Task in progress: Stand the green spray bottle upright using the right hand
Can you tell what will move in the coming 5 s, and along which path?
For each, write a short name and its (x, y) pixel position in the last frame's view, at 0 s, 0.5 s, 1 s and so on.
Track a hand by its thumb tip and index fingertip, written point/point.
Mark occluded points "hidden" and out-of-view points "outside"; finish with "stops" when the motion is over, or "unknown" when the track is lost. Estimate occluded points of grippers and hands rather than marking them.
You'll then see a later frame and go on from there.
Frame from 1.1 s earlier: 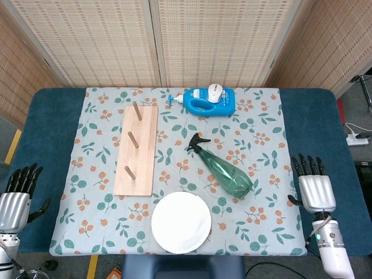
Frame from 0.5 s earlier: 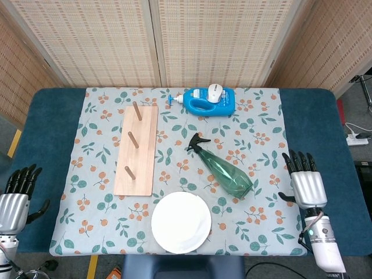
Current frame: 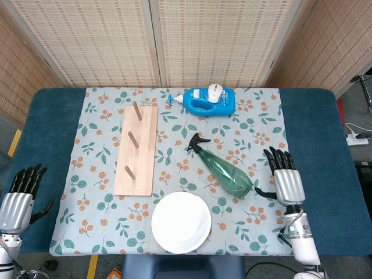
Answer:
green spray bottle: (225, 171) (225, 170) (224, 165) (228, 158) stops
left robot hand: (53, 200)/(46, 168) (52, 200)/(45, 167) (52, 199)/(44, 166) (52, 200)/(45, 167) (50, 200)/(42, 167) (49, 199)/(40, 166) (50, 198)/(42, 165) (49, 199)/(41, 166) (48, 200)/(39, 166) stops
right robot hand: (255, 188)/(264, 150) (236, 186)/(243, 148) (232, 185)/(237, 149) (251, 176)/(254, 140) (254, 169)/(253, 134) (247, 165)/(245, 130) (228, 166)/(223, 131) (208, 166)/(204, 139) (201, 165)/(197, 141) (198, 164)/(195, 143) (198, 162)/(195, 142)

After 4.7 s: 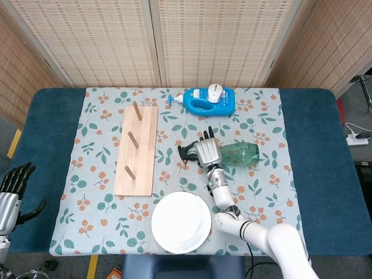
green spray bottle: (226, 154) (226, 157) (221, 147) (224, 139) (225, 140) (223, 142) (222, 144) stops
left robot hand: (46, 199)/(35, 166) (47, 200)/(37, 167) (50, 201)/(42, 168) (54, 202)/(47, 169) (57, 203)/(50, 170) (57, 203)/(51, 170) (56, 202)/(50, 169) (56, 201)/(50, 169) (57, 201)/(50, 169) stops
right robot hand: (198, 163)/(195, 143) (199, 162)/(195, 142) (196, 151)/(197, 130) (207, 143)/(215, 118) (216, 138)/(230, 118) (221, 134)/(237, 120) (219, 136)/(235, 120) (218, 140)/(233, 122) (219, 143)/(233, 121) (223, 150)/(234, 121) (265, 164)/(266, 128)

